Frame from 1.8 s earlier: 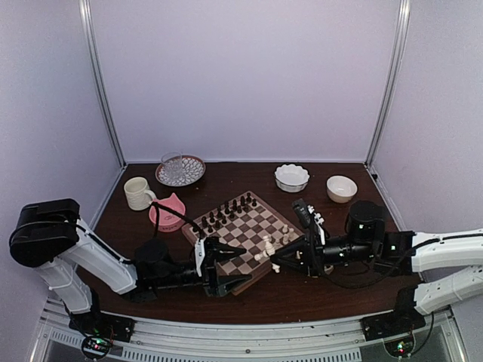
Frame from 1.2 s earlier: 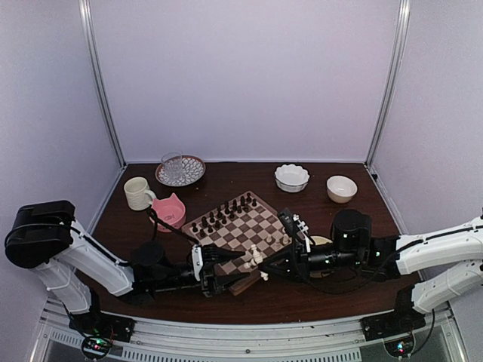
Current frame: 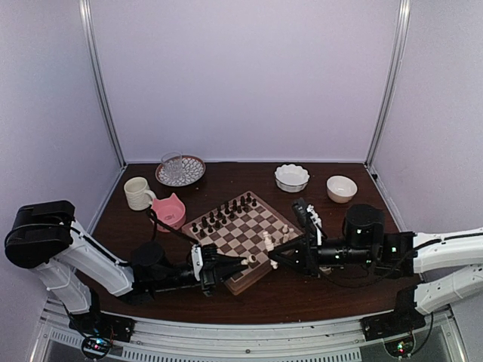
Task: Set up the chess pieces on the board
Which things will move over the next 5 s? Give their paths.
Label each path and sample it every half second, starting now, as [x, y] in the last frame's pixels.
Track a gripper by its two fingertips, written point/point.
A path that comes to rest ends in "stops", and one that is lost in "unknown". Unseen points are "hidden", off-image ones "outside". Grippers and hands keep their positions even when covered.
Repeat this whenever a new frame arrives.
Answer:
short white chess piece: [248, 261] [251, 244] hidden hidden hidden hidden hidden hidden hidden hidden hidden
round-headed white chess piece: [268, 241] [283, 211] [297, 199] [310, 198] [321, 198] [323, 197] stops
robot's left gripper: [246, 260]/[247, 265] [244, 252]/[245, 256] [242, 231]/[244, 235] [221, 248]/[223, 252] [213, 260]/[212, 264] [219, 264]/[217, 268] [222, 262]/[220, 266] [227, 265]/[224, 268] [231, 271]/[228, 274] stops
robot's right gripper: [269, 255]/[270, 253] [297, 201]/[300, 200] [295, 220]/[299, 218] [315, 208]/[319, 207] [319, 209]/[323, 208] [322, 208]/[326, 207] stops

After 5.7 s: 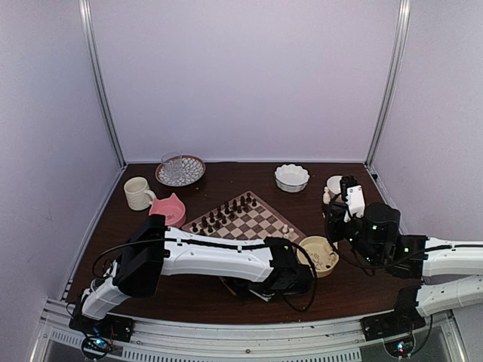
round-headed white chess piece: [326, 195] [327, 195] [326, 195] [310, 203] [271, 227] [256, 237] [254, 239] [254, 241] stops
tall white chess piece: hidden hidden [325, 213] [311, 221] hidden hidden hidden hidden hidden hidden hidden
robot's left gripper: [238, 264]/[228, 274] [244, 253]/[233, 271] [237, 228]/[232, 262] [218, 195]/[241, 221] [234, 237]/[247, 259] [250, 240]/[255, 255] [246, 235]/[252, 246] [245, 236]/[250, 245] [249, 238]/[255, 247] stops
robot's right gripper: [324, 206]/[328, 205] [324, 205]/[328, 205] [324, 206]/[328, 205] [310, 214]/[314, 212] [273, 238]/[276, 235] [258, 249]/[260, 246] [254, 256]/[256, 253] stops

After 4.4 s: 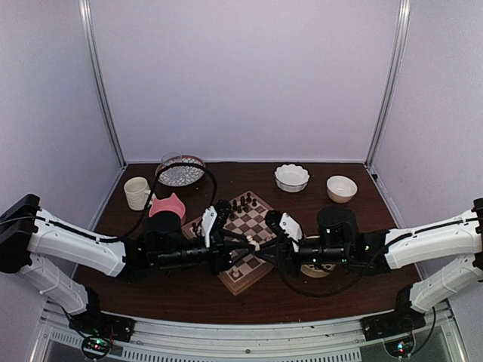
tall white chess piece: hidden hidden hidden hidden hidden hidden [277, 230] [287, 222] [297, 216] [300, 213] [300, 214]
robot's left gripper: [249, 240]/[254, 248] [249, 240]/[253, 247] [249, 241]/[251, 244] [247, 237]/[251, 243] [248, 238]/[249, 240] [238, 230]/[240, 232] [245, 245]/[247, 247] [250, 241]/[252, 243] [252, 238]/[254, 240] [255, 243]/[257, 245] [252, 243]/[259, 250]
robot's right gripper: [256, 255]/[257, 251] [255, 256]/[257, 252] [255, 256]/[256, 252] [254, 258]/[255, 255] [253, 259]/[254, 255] [262, 246]/[264, 243] [275, 231]/[278, 228] [285, 225]/[288, 223] [295, 219]/[298, 216] [298, 216]/[302, 213] [298, 216]/[302, 214]

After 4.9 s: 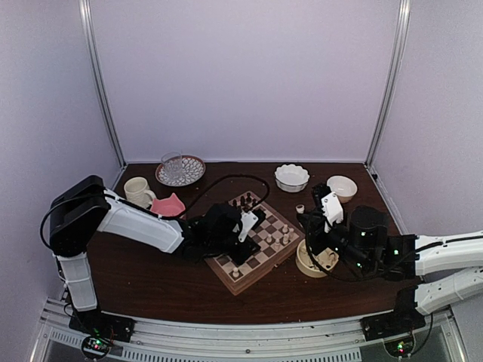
tall white chess piece: [300, 213] [301, 216] [287, 225] [270, 241] [263, 247] [262, 248] hidden hidden hidden [255, 241] [251, 238]
robot's left gripper: [253, 243]/[259, 249] [250, 240]/[261, 250] [239, 239]/[250, 250] [246, 236]/[254, 246] [252, 238]/[259, 249] [257, 243]/[262, 249] [254, 238]/[261, 245] [258, 244]/[261, 249] [258, 246]/[260, 248] [250, 240]/[252, 241] [241, 232]/[242, 234]
robot's right gripper: [298, 216]/[302, 214] [298, 218]/[302, 216] [289, 225]/[293, 223] [265, 248]/[268, 244] [261, 250]/[263, 247] [260, 252]/[262, 248] [259, 254]/[260, 250] [258, 254]/[260, 250] [260, 252]/[262, 248] [262, 251]/[274, 231] [265, 236]/[273, 227]

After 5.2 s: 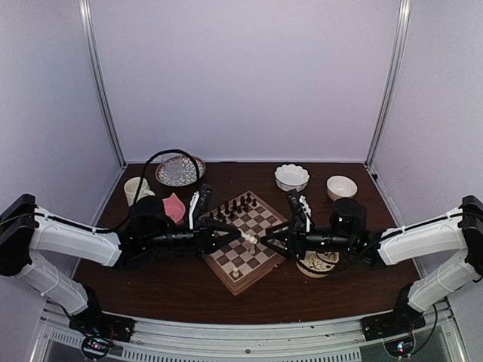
tall white chess piece: [248, 237] [251, 231] [250, 233] [250, 234] [251, 232] [253, 215] [269, 237] [264, 253] [247, 261] [239, 259] [238, 255]
robot's left gripper: [239, 231]/[240, 233] [241, 225]/[241, 227] [244, 229]/[244, 231] [244, 229]/[244, 231] [244, 228]/[244, 231] [225, 215]/[233, 225] [220, 222]/[230, 234] [242, 248]/[247, 273] [241, 248]/[245, 267] [243, 255]/[244, 262] [239, 250]/[241, 257]
robot's right gripper: [261, 240]/[266, 232] [257, 240]/[257, 234] [257, 237]/[257, 234] [256, 239]/[256, 235] [255, 240]/[255, 238] [258, 220]/[259, 218] [278, 241]/[280, 239] [272, 256]/[275, 253] [254, 265]/[256, 262] [249, 263]/[251, 260] [251, 261]/[258, 254]

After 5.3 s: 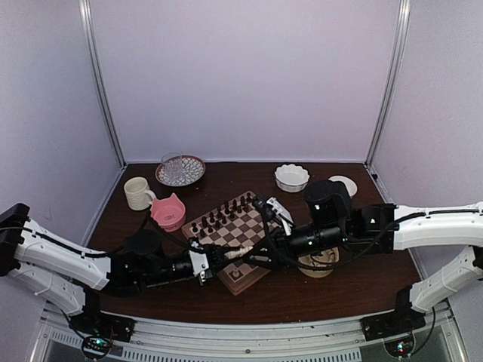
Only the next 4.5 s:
tall white chess piece: [238, 253] [238, 251] [257, 241] hidden [269, 250] stops
robot's left gripper: [238, 249]/[241, 256] [238, 249]/[240, 256] [230, 233]/[242, 259] [205, 214]/[222, 231] stops
robot's right gripper: [243, 260]/[249, 253] [240, 256]/[243, 253] [262, 238]/[266, 235] [267, 252]/[270, 249] [271, 247]/[274, 244] [270, 248]/[273, 245] [271, 247]/[274, 244] [271, 248]/[275, 245] [270, 247]/[274, 243] [269, 245]/[277, 237]

